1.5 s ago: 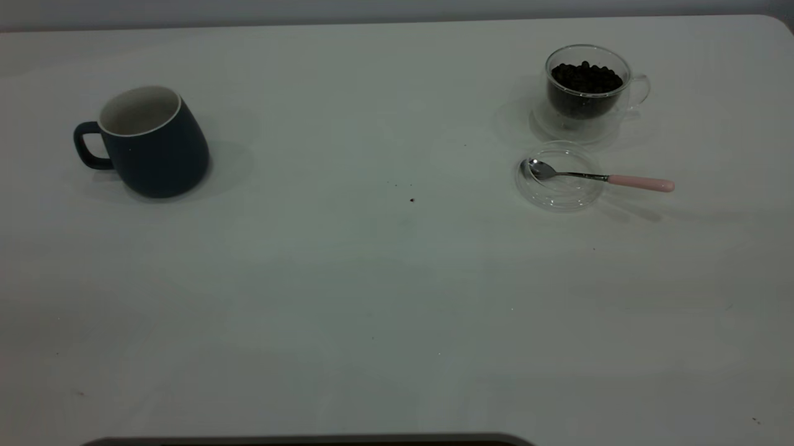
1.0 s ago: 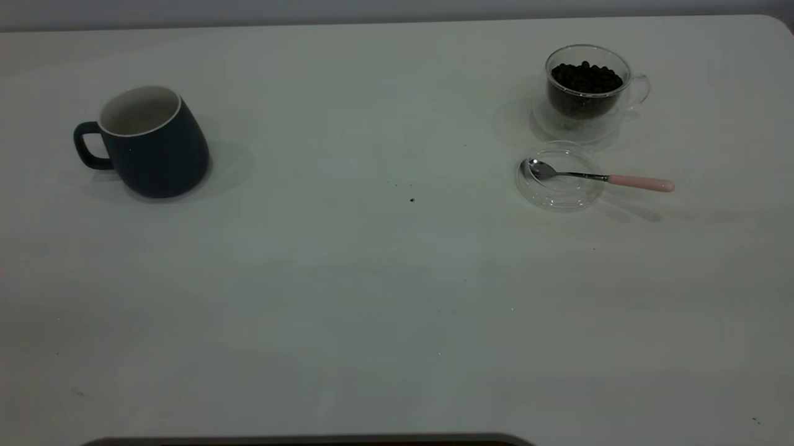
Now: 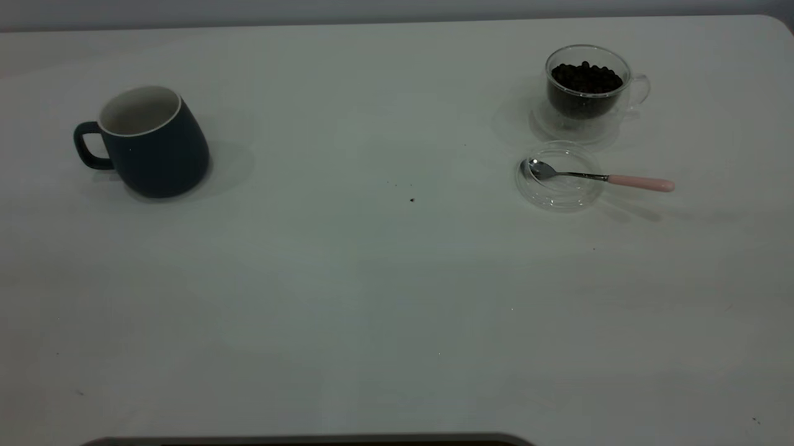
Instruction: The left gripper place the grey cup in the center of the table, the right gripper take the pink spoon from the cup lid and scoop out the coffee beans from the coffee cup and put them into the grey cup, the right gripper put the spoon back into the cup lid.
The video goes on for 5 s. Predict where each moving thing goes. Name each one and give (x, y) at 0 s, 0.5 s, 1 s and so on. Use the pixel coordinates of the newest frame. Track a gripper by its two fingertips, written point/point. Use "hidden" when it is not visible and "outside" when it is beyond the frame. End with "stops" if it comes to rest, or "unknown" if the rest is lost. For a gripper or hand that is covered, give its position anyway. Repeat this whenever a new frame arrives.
dark grey mug: (149, 141) (149, 141) (149, 141) (149, 141) (187, 139) (254, 134) (322, 129) (378, 133) stops
robot's left gripper: outside outside outside (7, 39)/(32, 73) (73, 93)/(79, 132) (145, 111)/(146, 150) (258, 106)/(257, 148) (333, 103)/(337, 148) outside outside outside

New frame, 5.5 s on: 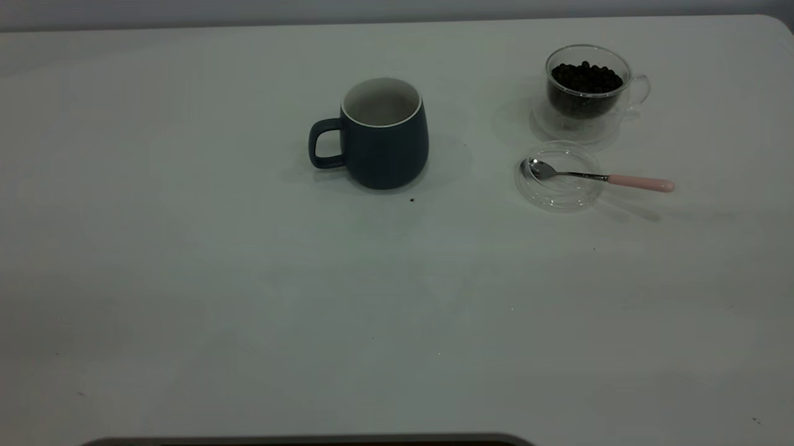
robot's right gripper: outside outside outside outside outside outside outside outside outside (719, 65)/(767, 106) (650, 158)/(681, 202)

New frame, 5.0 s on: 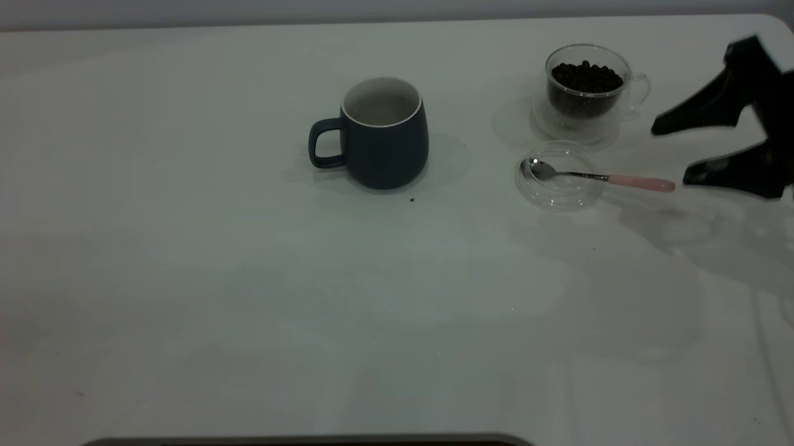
pink-handled spoon: (598, 177) (598, 177) (598, 177) (596, 175) (594, 172) (591, 171) (590, 169) (585, 166) (580, 162) (582, 152) (600, 125)
clear glass lid: (560, 176) (560, 176) (560, 176) (558, 175) (556, 175) (554, 175) (553, 176) (550, 176) (543, 175) (536, 175) (533, 175)
robot's right gripper: (653, 150)/(685, 194) (641, 197)/(670, 241) (624, 195)/(647, 238) (622, 190)/(639, 223) (628, 192)/(640, 214) (636, 203)/(651, 224) (635, 188)/(649, 208) (631, 178)/(645, 197) (626, 181)/(634, 193) (626, 197)/(630, 203) (673, 109)/(678, 114)

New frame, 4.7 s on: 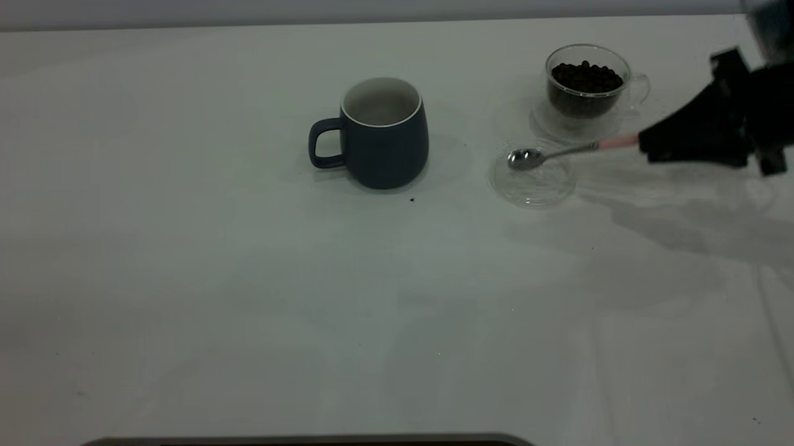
pink-handled spoon: (583, 149) (609, 111) (635, 73) (653, 46) (637, 59) (628, 68) (628, 71) (627, 66) (626, 56) (603, 47) (569, 39)
robot's right gripper: (637, 180)/(641, 186) (702, 63)/(708, 67) (717, 56)/(724, 59) (701, 62)/(709, 63) (679, 81)/(687, 84) (667, 89)/(674, 93) (677, 95)/(682, 102) (657, 104)/(661, 111) (668, 89)/(671, 97) (689, 81)/(691, 90) (685, 61)/(686, 71)

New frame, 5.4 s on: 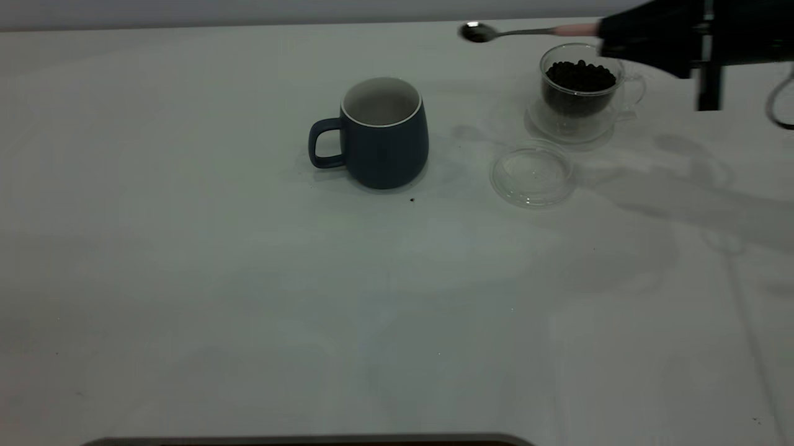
pink-handled spoon: (540, 31) (474, 39) (456, 52) (521, 76) (611, 108) (593, 142) (576, 170) (573, 168) stops
robot's right gripper: (601, 67)/(602, 76) (516, 78)/(519, 87) (512, 95)/(516, 98) (539, 81)/(543, 85) (672, 153)/(676, 163) (650, 201)/(653, 210) (619, 202)/(622, 210) (617, 204)/(620, 211) (613, 190)/(622, 212) (604, 179)/(614, 202) (608, 192)/(627, 225)

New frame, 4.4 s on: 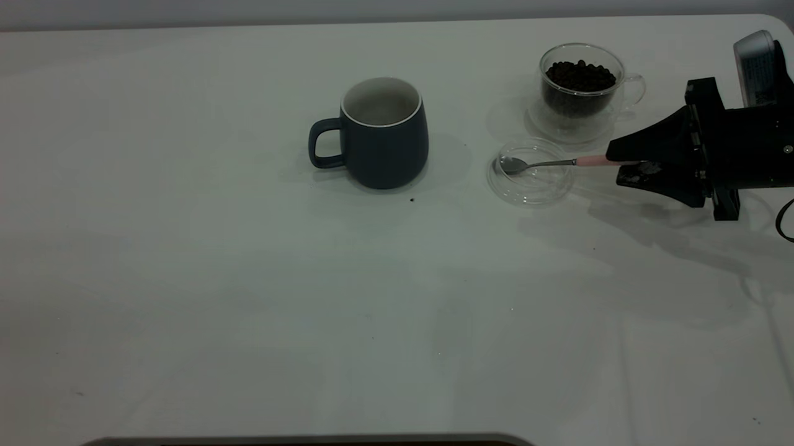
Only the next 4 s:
robot's right gripper: (604, 179)/(614, 202) (607, 190)/(625, 223) (647, 195)/(671, 229) outside outside outside outside outside outside

